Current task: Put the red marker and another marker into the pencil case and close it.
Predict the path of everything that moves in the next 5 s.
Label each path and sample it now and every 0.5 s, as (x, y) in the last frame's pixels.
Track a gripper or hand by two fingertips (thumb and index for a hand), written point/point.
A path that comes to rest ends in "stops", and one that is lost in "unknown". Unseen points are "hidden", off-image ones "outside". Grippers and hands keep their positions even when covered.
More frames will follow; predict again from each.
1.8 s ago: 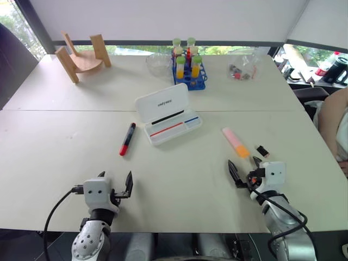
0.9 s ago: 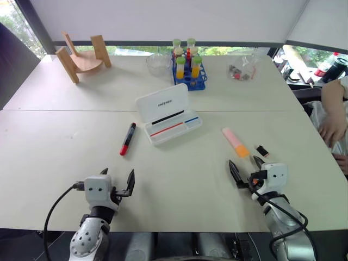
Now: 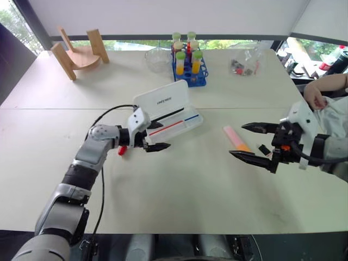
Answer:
translucent white pencil case: (168, 114) (168, 111) (175, 129) (176, 136) stops
red and black marker: (128, 139) (128, 139) (128, 139) (128, 139) (128, 139) (124, 138) (119, 138) (139, 138) (175, 138) (175, 142) (173, 143)
left gripper: (164, 126)/(171, 145) (171, 133)/(176, 143) (167, 153)/(169, 157) (166, 160)/(168, 164) (166, 148)/(166, 176) (142, 142)/(147, 157) (119, 135)/(127, 138) (139, 135)/(145, 138) (180, 135)/(181, 142) (177, 126)/(177, 144) (156, 123)/(159, 150)
right gripper: (228, 151)/(241, 127) (228, 147)/(241, 122) (233, 159)/(243, 133) (234, 157)/(244, 130) (232, 157)/(240, 130) (231, 157)/(240, 130) (230, 157)/(239, 129) (230, 154)/(239, 127) (230, 151)/(240, 125) (228, 146)/(241, 122) (224, 142)/(239, 124)
human hand on the left: (327, 103)/(321, 109) (327, 103)/(320, 109) (324, 102)/(318, 108) (325, 102)/(319, 109) (323, 101)/(316, 108) (322, 101)/(316, 108) (322, 101)/(316, 108) (322, 100)/(315, 107) stops

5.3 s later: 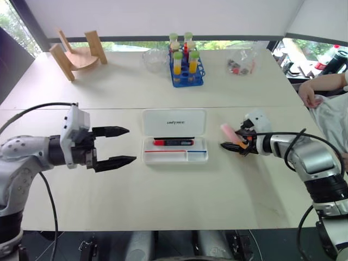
pink and orange highlighter: (235, 140) (231, 135) (200, 140) (169, 151) (166, 155) stops
small black eraser: hidden (263, 148) hidden hidden hidden (262, 147) (253, 144) (223, 143) (198, 152) stops
left gripper: (129, 131)/(137, 158) (127, 132)/(135, 159) (128, 133)/(135, 161) (129, 134)/(136, 162) (131, 132)/(138, 160) (137, 132)/(143, 160) (138, 131)/(145, 159) (138, 131)/(145, 159) (137, 133)/(145, 161) (130, 129)/(138, 151) (117, 113)/(123, 120)
right gripper: (220, 144)/(234, 132) (223, 138)/(229, 129) (193, 146)/(196, 133) (164, 156)/(165, 144) (178, 156)/(180, 134) (241, 140)/(257, 128) (245, 146)/(253, 140) (217, 145)/(221, 140) (193, 156)/(194, 147) (198, 155)/(199, 132) (213, 142)/(220, 117)
human hand on the right: (338, 154)/(341, 160) outside outside (332, 150)/(336, 156) (332, 151)/(337, 157) outside outside outside (332, 150)/(336, 156) (332, 150)/(337, 156) outside

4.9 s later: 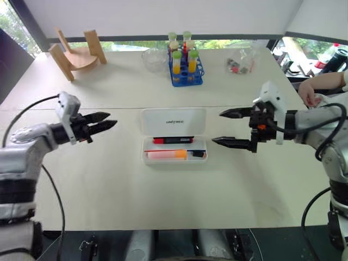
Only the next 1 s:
translucent white pencil case: (172, 136) (174, 136) (177, 146)
left gripper: (110, 114)/(117, 121) (143, 110)/(146, 113) (160, 138)/(160, 141)
right gripper: (212, 140)/(219, 115) (217, 152)/(224, 127) (221, 155)/(229, 130)

